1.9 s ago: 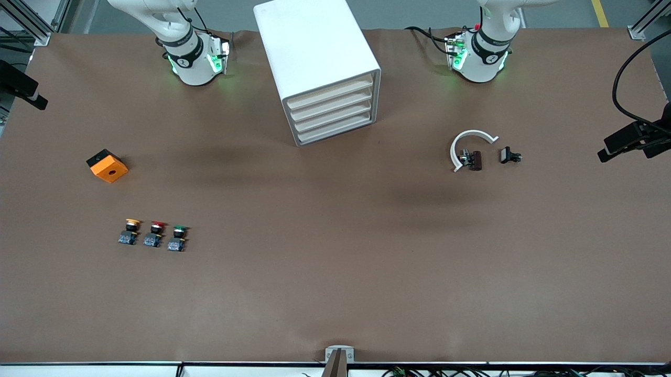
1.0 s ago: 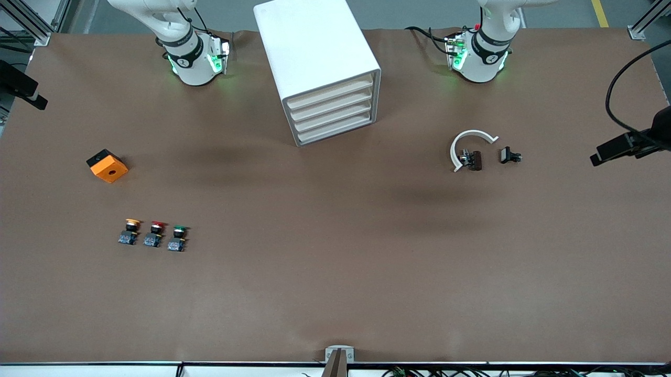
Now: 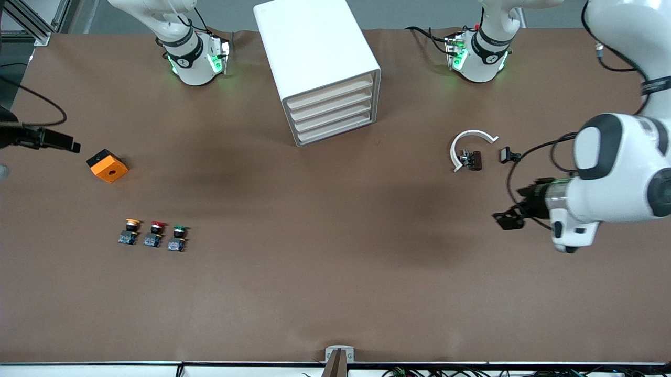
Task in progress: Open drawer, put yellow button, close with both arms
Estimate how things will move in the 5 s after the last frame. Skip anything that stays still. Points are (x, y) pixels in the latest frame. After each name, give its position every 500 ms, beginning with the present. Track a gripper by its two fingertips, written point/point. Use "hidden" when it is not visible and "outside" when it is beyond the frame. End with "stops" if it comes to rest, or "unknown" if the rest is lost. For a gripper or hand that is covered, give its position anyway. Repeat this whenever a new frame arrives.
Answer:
yellow push button: (129, 232) (129, 232) (129, 232) (129, 232) (129, 232) (129, 233) (130, 233) (129, 233) (121, 233) (108, 219) (87, 189)
robot's left gripper: (495, 217)/(517, 193) (439, 188)/(455, 160) (407, 166)/(416, 139) (389, 142)/(397, 122) (372, 125)/(378, 106) (364, 108)/(366, 97) (360, 96)/(362, 86) (353, 92)/(354, 82) (350, 88)/(350, 78) (349, 84)/(348, 77) (349, 81)/(348, 79)
robot's right gripper: (40, 145)/(77, 149) (27, 172)/(62, 179) (58, 204)/(88, 210) (84, 226)/(111, 232) (104, 238)/(130, 245) (110, 239)/(135, 245) (114, 234)/(139, 240) (125, 235)/(136, 237) (119, 236)/(131, 238) (107, 223)/(119, 226) (79, 184)/(92, 188)

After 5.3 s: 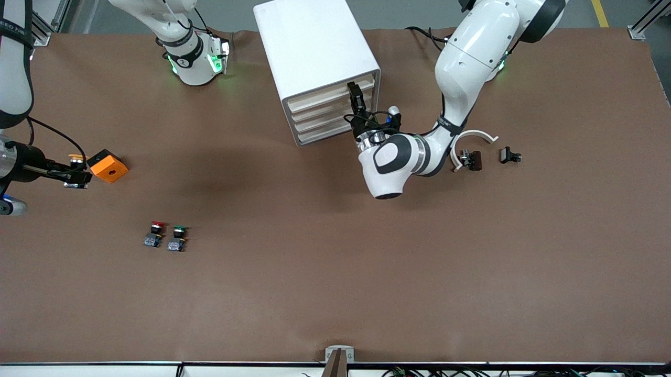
yellow push button: (75, 173) (110, 173) (155, 168) (225, 151) (289, 125) (336, 113) (357, 118) (362, 121) stops
white drawer: (318, 50) (330, 78) (338, 94) (343, 107) (345, 114) stops
robot's left gripper: (350, 83)/(350, 82) (362, 101)/(361, 99) (369, 115)/(369, 113) (381, 134)/(381, 131) (386, 141)/(386, 133) (389, 152)/(391, 133) (402, 159)/(413, 136) (427, 171)/(447, 148) (431, 205)/(451, 182) (435, 215)/(455, 193) (423, 202)/(449, 183)
robot's right gripper: (76, 173)/(89, 178) (108, 172)/(121, 179) (150, 167)/(162, 177) (218, 154)/(228, 165) (285, 126)/(293, 138) (330, 112)/(338, 122) (354, 118)/(361, 128) (358, 120)/(365, 130) (356, 116)/(369, 137) (318, 128)/(344, 149) (219, 157)/(255, 171)

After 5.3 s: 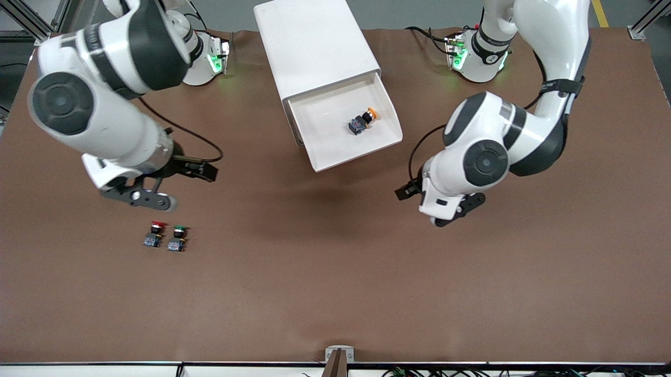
white drawer: (345, 116) (345, 116) (345, 116) (341, 108) (336, 95) (329, 82) (324, 69) (321, 60) (318, 52) stops
robot's left gripper: (403, 190)/(432, 174) (365, 180)/(396, 169) (342, 168)/(373, 160) (341, 157)/(371, 149) (334, 144)/(363, 135) (329, 134)/(357, 124) (322, 124)/(348, 112) (319, 118)/(344, 105) (317, 114)/(342, 102) (316, 110)/(342, 98) (317, 118)/(342, 104)
robot's right gripper: (171, 169)/(209, 178) (75, 185)/(114, 184) (51, 179)/(90, 177) (9, 152)/(56, 153) outside/(42, 131) outside/(41, 119) (5, 105)/(51, 103) (4, 103)/(50, 102) (0, 92)/(46, 93) stops

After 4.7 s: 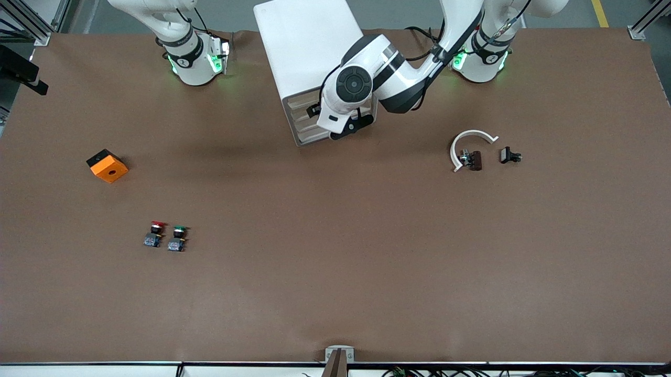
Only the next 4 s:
robot's left gripper: (316, 110)/(342, 98) (326, 134)/(352, 119) (397, 184)/(421, 163) (462, 179)/(491, 159) (534, 131)/(572, 121) (574, 118)/(612, 114) (586, 142)/(628, 139) (597, 143)/(642, 139) (595, 141)/(640, 138)

